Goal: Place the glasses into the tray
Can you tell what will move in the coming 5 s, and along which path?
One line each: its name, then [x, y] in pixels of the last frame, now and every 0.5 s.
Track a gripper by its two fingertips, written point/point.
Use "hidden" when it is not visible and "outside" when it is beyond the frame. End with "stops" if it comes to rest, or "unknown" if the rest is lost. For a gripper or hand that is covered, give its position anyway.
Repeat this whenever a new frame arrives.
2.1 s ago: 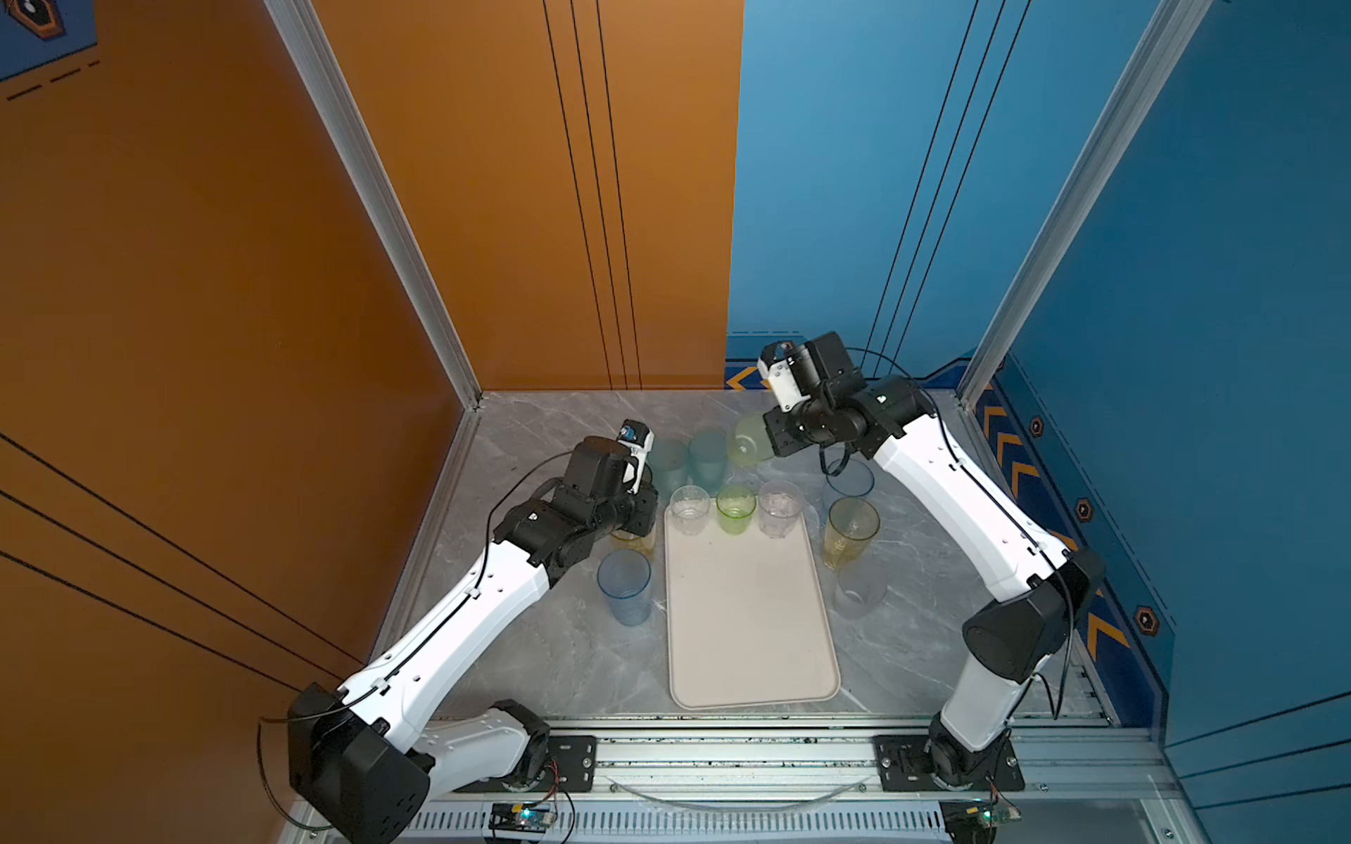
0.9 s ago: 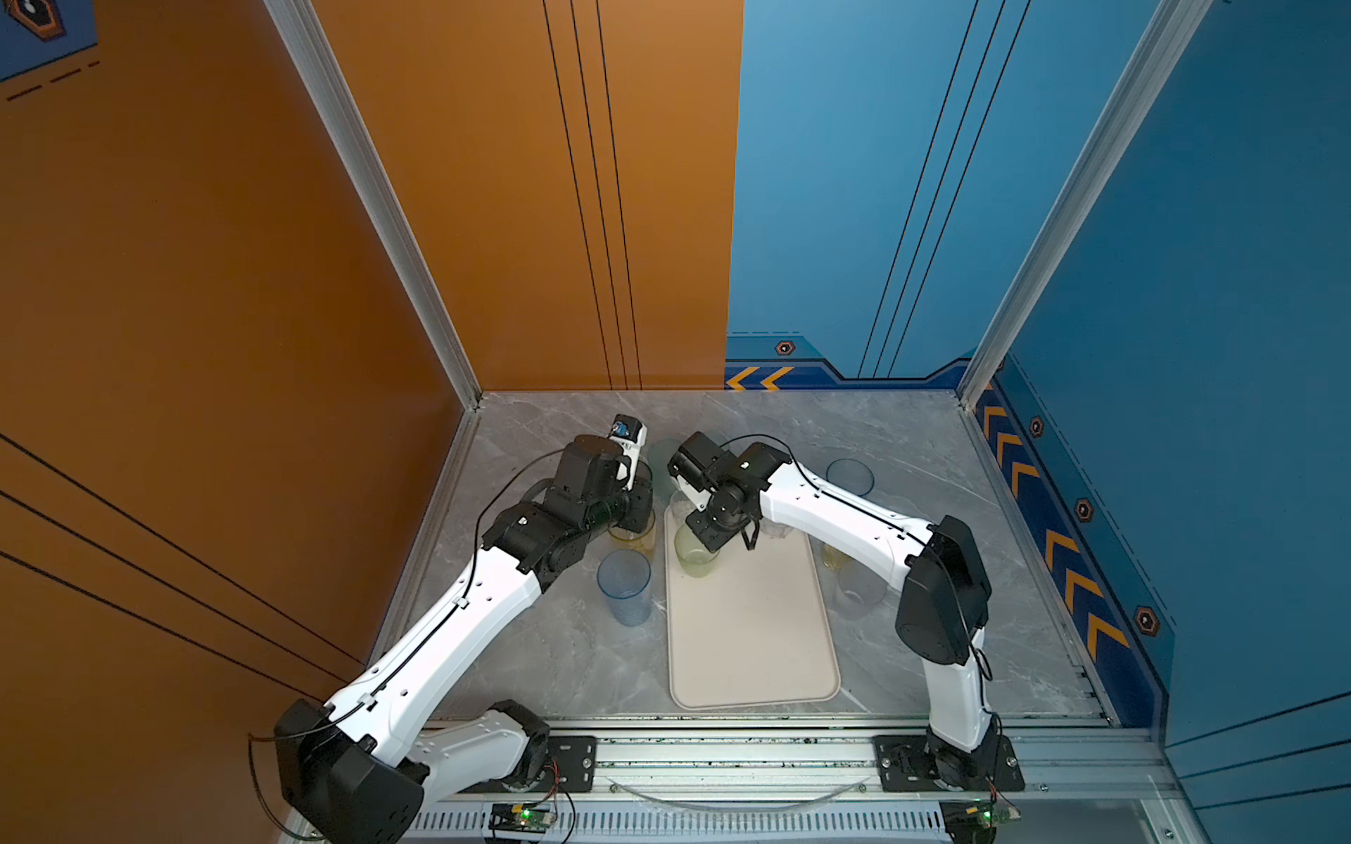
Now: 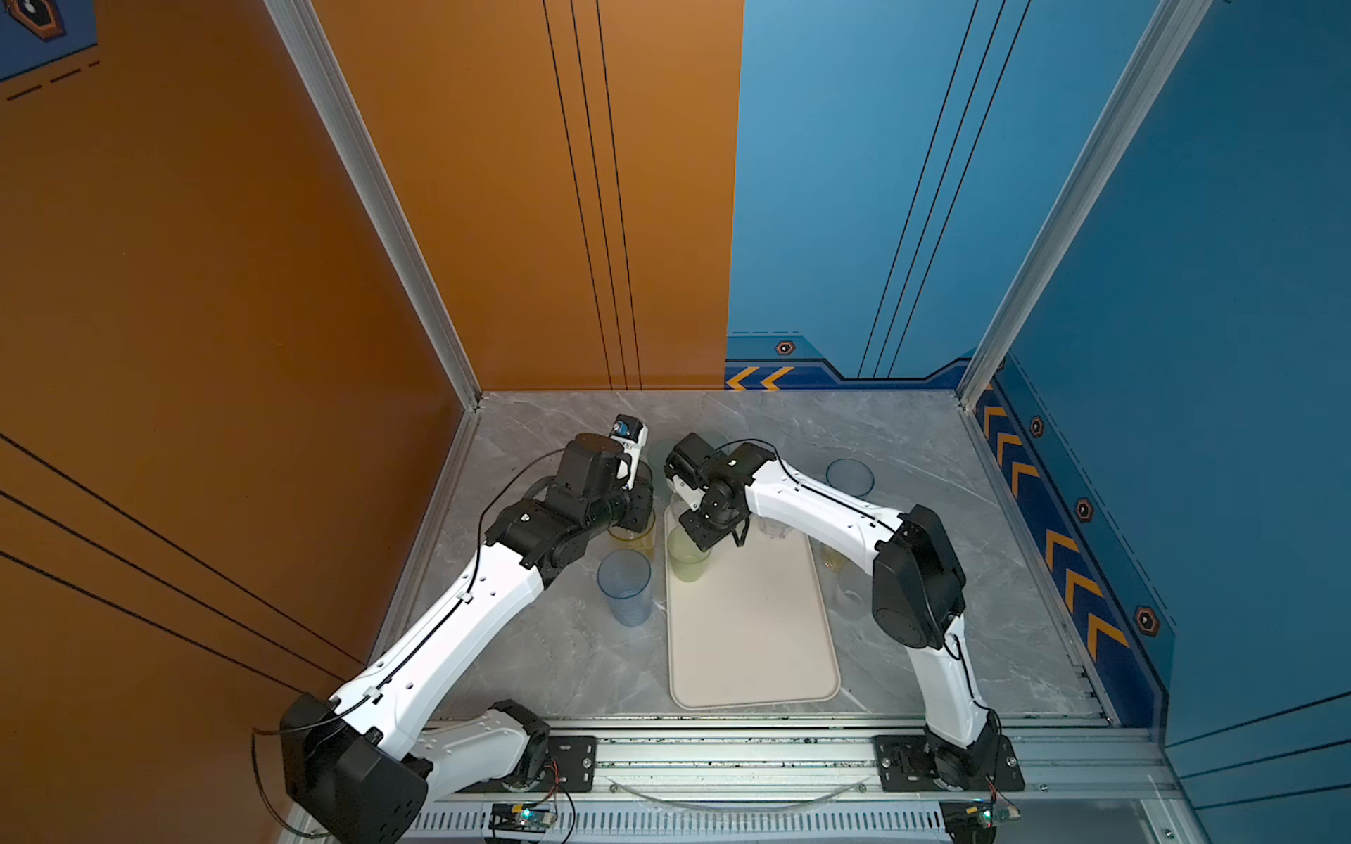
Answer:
robot's left gripper: [636, 482]/[650, 486] [636, 482]/[649, 486] [636, 483]/[649, 486] [636, 482]/[649, 486] [636, 483]/[650, 487] [637, 485]/[650, 489] [721, 495]/[730, 501] [806, 558]/[814, 566] [838, 573]/[847, 581] stops
robot's right gripper: [705, 533]/[706, 532] [705, 527]/[706, 527] [703, 528]/[707, 526] [703, 527]/[707, 524] [698, 529]/[708, 522] [714, 505]/[725, 499] [793, 464]/[814, 460] [938, 462]/[965, 471] [935, 468]/[959, 478] [949, 466]/[972, 478] [948, 468]/[971, 479]

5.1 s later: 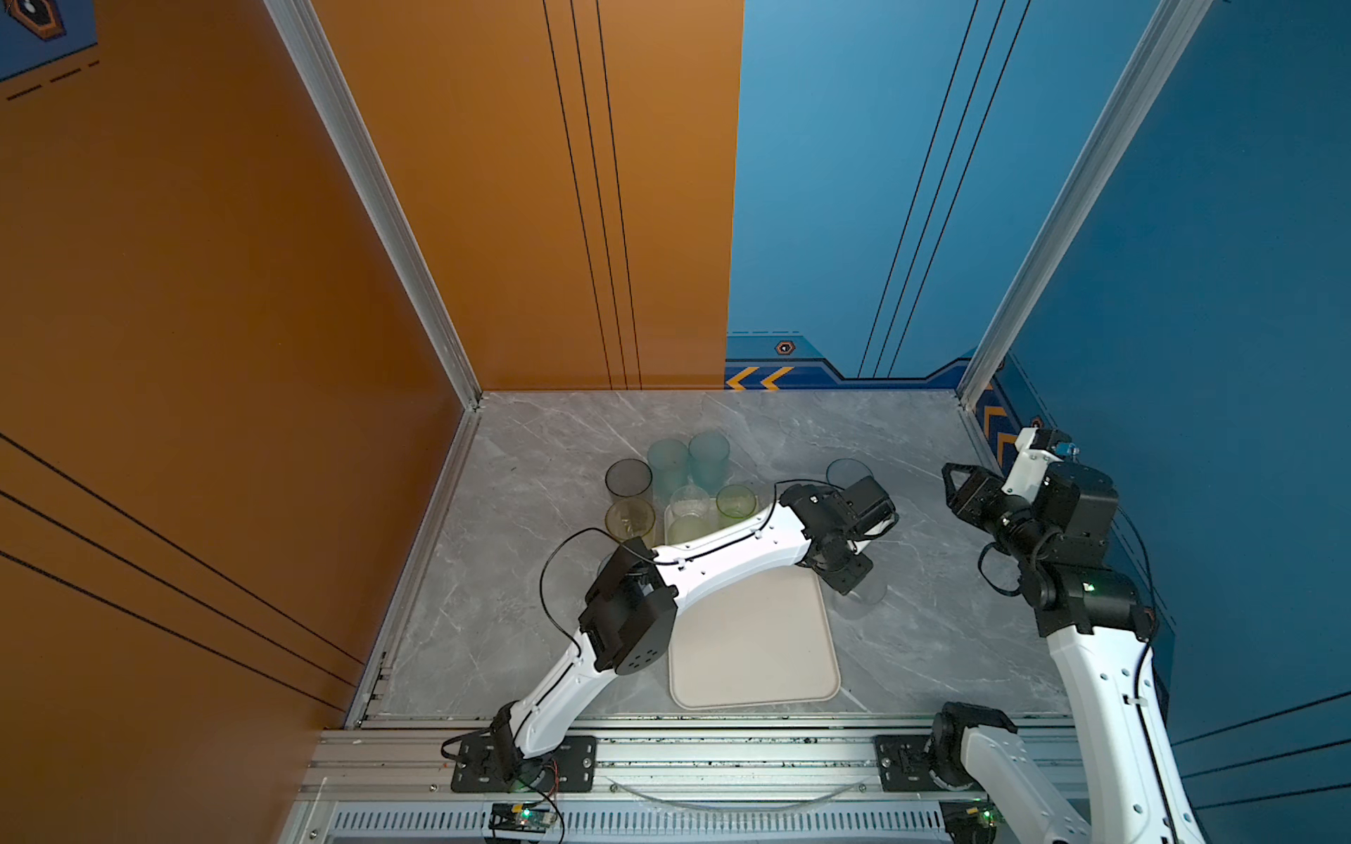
clear glass: [855, 589] [855, 589] [855, 589] [849, 593] [833, 591] [784, 561] [757, 542] [742, 541] stops
robot's left gripper: [839, 569]/[848, 578] [840, 569]/[849, 577] [840, 572]/[847, 579] [839, 576]/[842, 578] [831, 572]/[832, 574] [773, 540]/[774, 541] [740, 523]/[741, 524] [727, 522]/[728, 524] stops
robot's right gripper: [948, 468]/[970, 480] [946, 466]/[968, 477] [946, 466]/[967, 477] [945, 466]/[967, 477] [947, 469]/[968, 480] [924, 473]/[946, 483] [884, 475]/[908, 481] [879, 477]/[902, 482] [874, 475]/[897, 479] stops

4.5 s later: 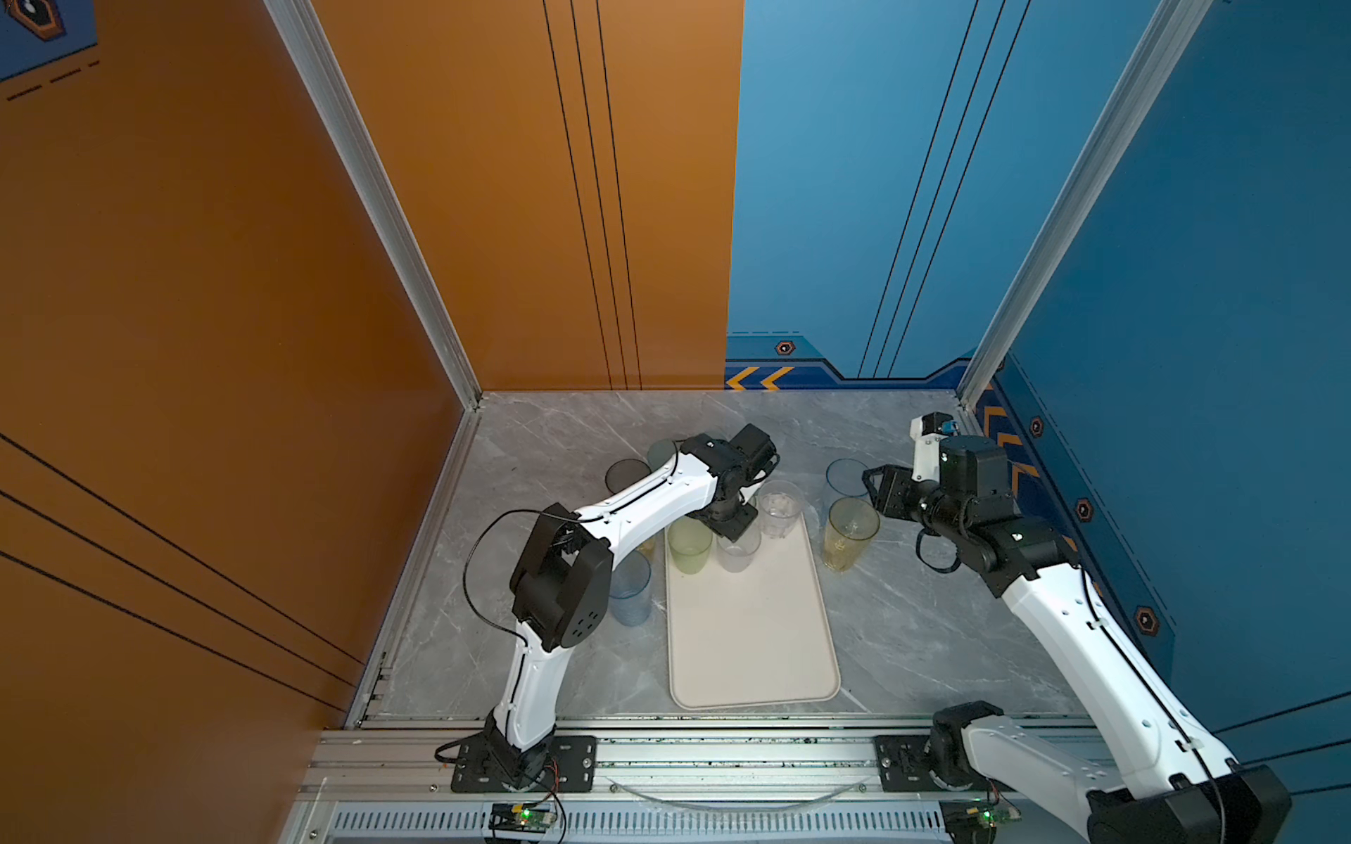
robot's left gripper: [722, 524]/[726, 527] [722, 521]/[729, 527] [715, 499]/[723, 505] [657, 468]/[667, 472] [618, 480]/[628, 482] [608, 483]/[619, 484] [605, 487]/[615, 488] [596, 496]/[606, 497] stops
robot's right gripper: [867, 475]/[890, 480] [864, 475]/[888, 479] [855, 474]/[879, 477] [798, 452]/[821, 450] [750, 439]/[772, 435] [741, 438]/[760, 435] [738, 440]/[754, 438] [725, 439]/[738, 437] stops

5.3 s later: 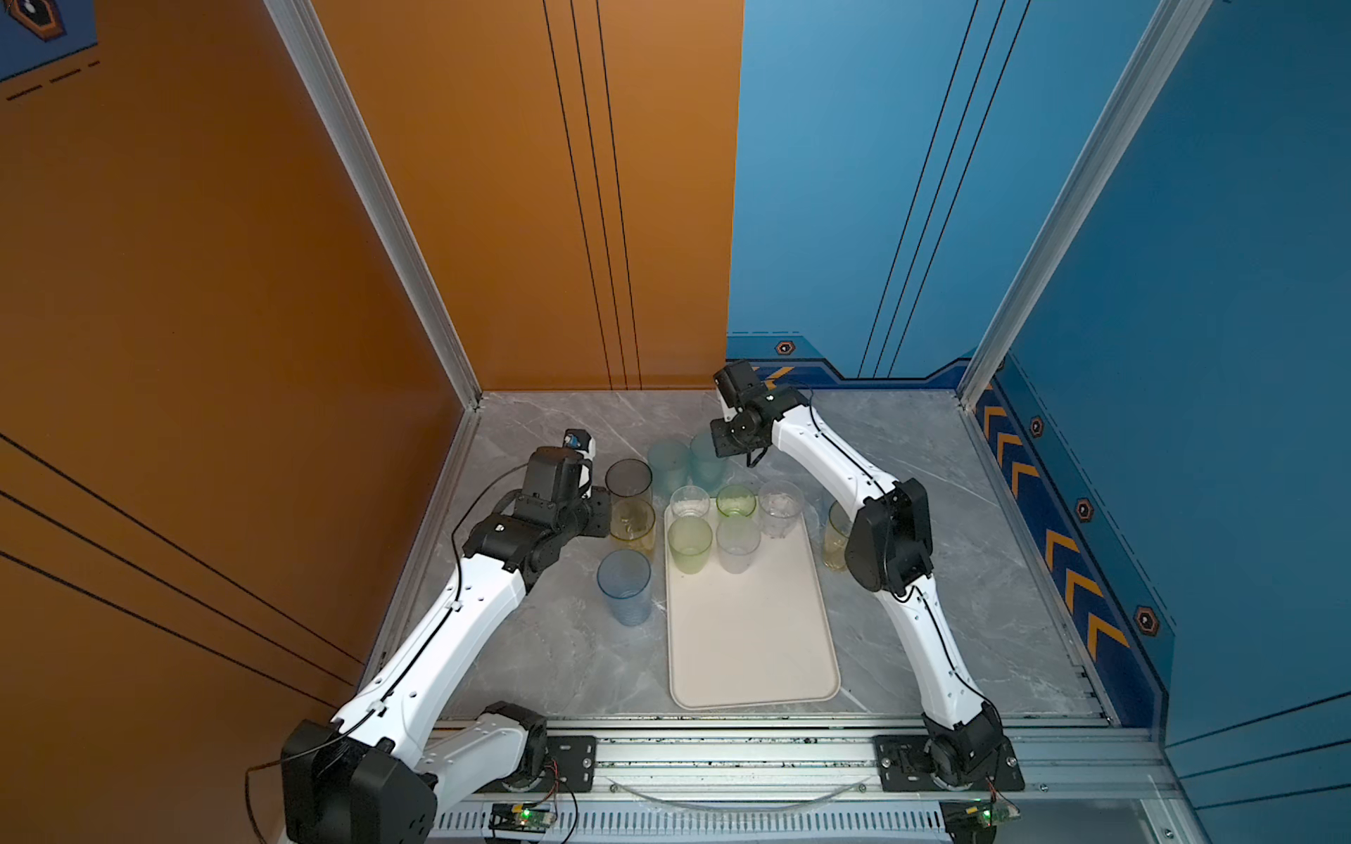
teal glass: [709, 458] [722, 458] [751, 430] [792, 470] [795, 516] [788, 537] stops
robot's left gripper: [592, 497]/[602, 498] [593, 498]/[603, 499] [603, 499]/[613, 501] [611, 480]/[622, 481] [622, 467]/[632, 469] [628, 467]/[638, 469] [629, 467]/[639, 469] [629, 467]/[639, 469] [629, 468]/[639, 470] [629, 468]/[639, 470] [632, 457]/[643, 460]
robot's right gripper: [728, 443]/[729, 442] [741, 442]/[741, 442] [776, 409]/[777, 409] [822, 457]/[822, 457] [821, 501]/[822, 501] [809, 522]/[809, 522] [809, 519]/[810, 519] [807, 523]/[807, 523] [808, 523]/[809, 522] [804, 523]/[813, 521] [804, 509]/[822, 505]

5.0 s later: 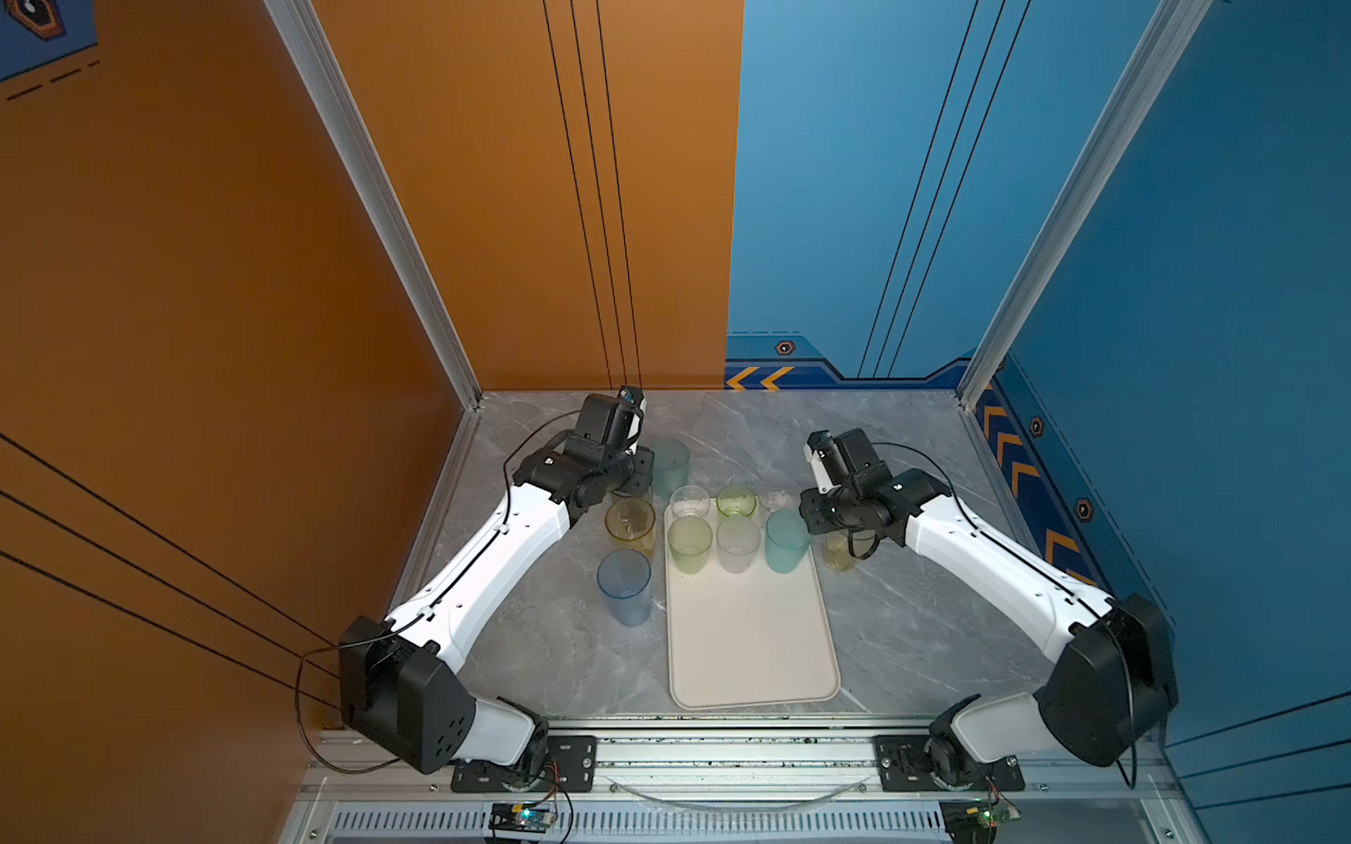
teal glass: [669, 466] [669, 466] [669, 466] [669, 466] [669, 466] [671, 465] [673, 464] [675, 462] [681, 438] [698, 448] [743, 518]
robot's left gripper: [632, 459]/[643, 462] [637, 429]/[649, 432] [652, 437]/[662, 439] [648, 446]/[658, 448] [648, 451]/[658, 453] [651, 450]/[657, 452] [652, 453]/[655, 454] [655, 451]/[657, 451] [666, 431]/[668, 432] [674, 413]/[676, 414] [725, 499]/[726, 501]
robot's right gripper: [804, 510]/[822, 507] [786, 504]/[806, 499] [783, 505]/[803, 499] [781, 505]/[801, 500] [779, 503]/[799, 497] [780, 502]/[800, 496] [780, 502]/[799, 497] [780, 504]/[799, 499] [783, 506]/[803, 501] [806, 489]/[827, 485] [857, 460]/[883, 461]

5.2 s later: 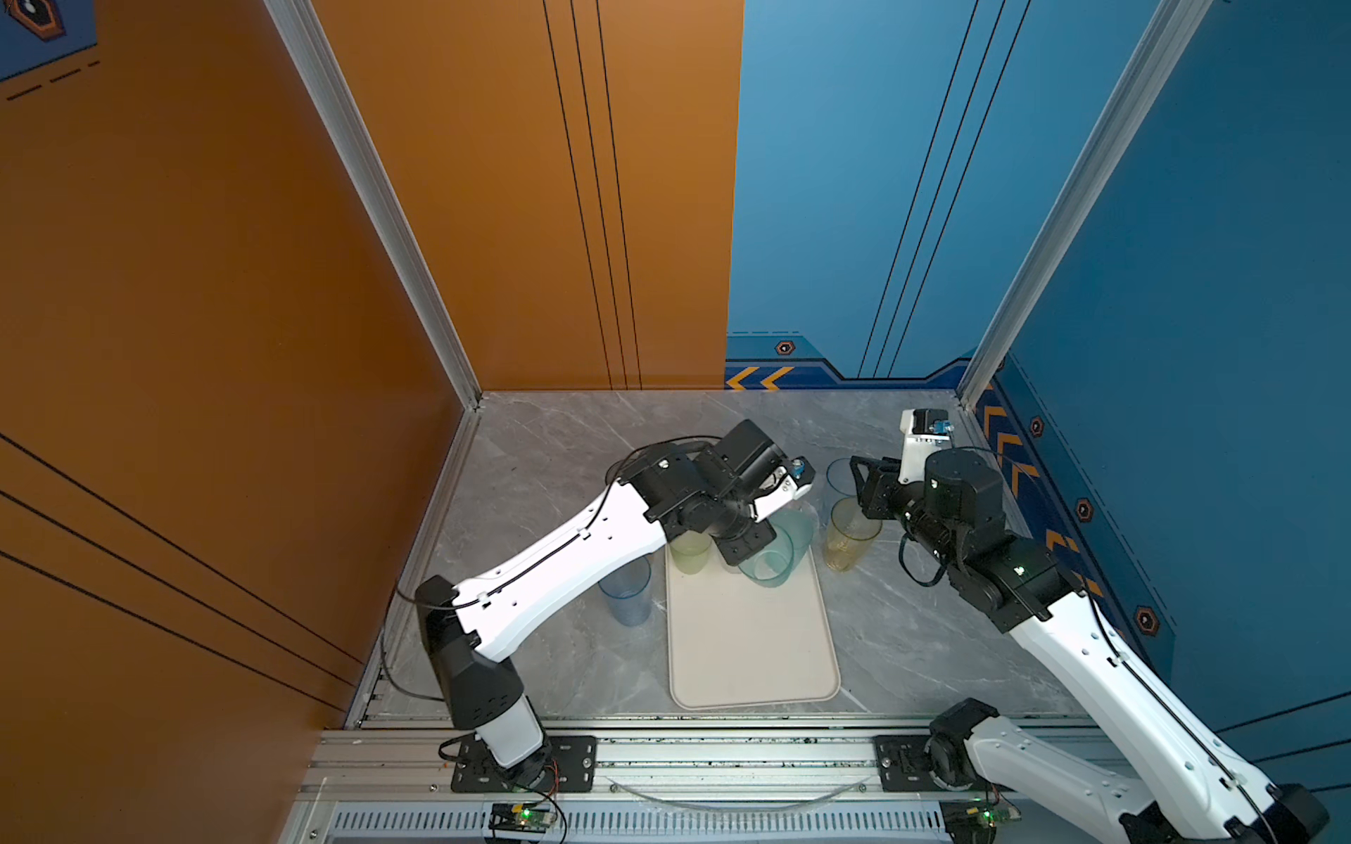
teal glass: [766, 555] [802, 603] [805, 597] [797, 587] stops
robot's left gripper: [755, 530]/[756, 532] [795, 573]/[796, 575] [800, 570]/[801, 572] [790, 561]/[791, 563] [789, 560]/[790, 563] [789, 558]/[793, 567] [789, 556]/[795, 566] [789, 540]/[795, 551] [762, 493]/[770, 500] [662, 455]/[673, 459] [581, 465]/[596, 466]

